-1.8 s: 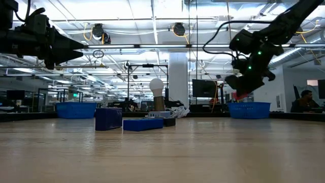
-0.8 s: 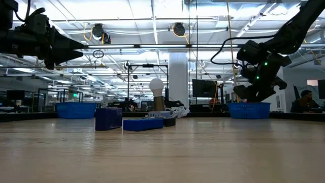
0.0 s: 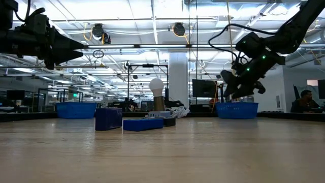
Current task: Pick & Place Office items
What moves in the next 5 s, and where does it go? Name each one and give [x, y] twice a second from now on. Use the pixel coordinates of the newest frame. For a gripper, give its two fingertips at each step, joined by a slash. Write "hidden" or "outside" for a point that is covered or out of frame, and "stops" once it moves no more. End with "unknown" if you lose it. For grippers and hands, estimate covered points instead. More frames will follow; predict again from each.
blue plastic basket: [237, 110] [237, 110] [237, 110] [237, 110] [237, 110] [243, 110] stops
robot's right gripper: [225, 96]/[232, 98] [202, 76]/[206, 80] [222, 99]/[228, 99] [224, 98]/[230, 98] [219, 104]/[225, 105] [226, 107]/[233, 106] [226, 107]/[234, 106] [194, 80]/[199, 85] [168, 69]/[173, 76] [157, 104]/[168, 102] [155, 114]/[165, 113]

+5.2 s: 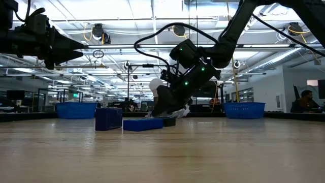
small grey box: [159, 114] [158, 114] [156, 107] [163, 88] [176, 77] [201, 76] [229, 82] [254, 92] [260, 96] [257, 100] [255, 103]
robot's right gripper: [154, 113]/[164, 112] [158, 117]/[165, 115] [156, 108]/[163, 107] [158, 86]/[163, 86] [177, 72]/[181, 74] [201, 67]/[206, 69] [225, 83]/[234, 81] [251, 95]/[262, 91] [257, 98]/[268, 95] [250, 103]/[260, 99] [249, 105]/[259, 101]

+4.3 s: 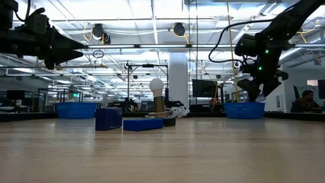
robot's right gripper: [253, 101]/[263, 97] [249, 106]/[260, 101] [245, 103]/[258, 98] [231, 80]/[246, 84] [215, 34]/[215, 52] [233, 23]/[226, 41] [246, 31]/[237, 47] [267, 23]/[248, 37] [274, 27]/[253, 39] [268, 38]/[252, 46] [268, 38]/[252, 46]

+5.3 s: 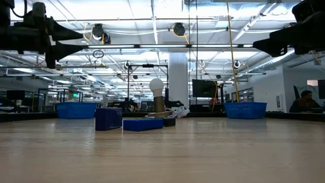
robot's left gripper: [84, 47]/[83, 36] [84, 48]/[83, 36] [85, 41]/[82, 27] [115, 44]/[116, 30] [169, 77]/[170, 72] [164, 115]/[165, 116] [158, 111]/[163, 115] [156, 119]/[162, 117] [155, 120]/[164, 114] [157, 120]/[163, 115] [161, 117]/[160, 120]

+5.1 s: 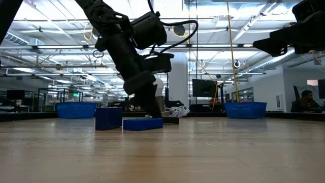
small black box: [167, 120] [167, 120] [167, 120] [168, 120] [151, 99] [129, 72] [105, 57] [80, 72] [75, 99] hidden hidden
robot's left gripper: [160, 117]/[161, 120] [162, 122]/[165, 125] [162, 123]/[167, 125] [166, 121]/[170, 123] [164, 87]/[166, 88] [133, 73]/[136, 72] [106, 58]/[112, 55] [82, 71]/[90, 69] [77, 98]/[85, 96] [71, 102]/[85, 101] [85, 94]/[99, 91]

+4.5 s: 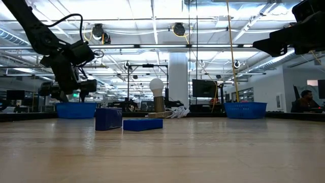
robot's left gripper: [71, 102]/[85, 101] [85, 94]/[99, 91] [104, 78]/[113, 69] [127, 32]/[123, 14] outside [122, 51]/[130, 24] [87, 111]/[107, 100] [99, 118]/[121, 112] [89, 125]/[113, 122] [87, 127]/[112, 123] [88, 126]/[109, 123]

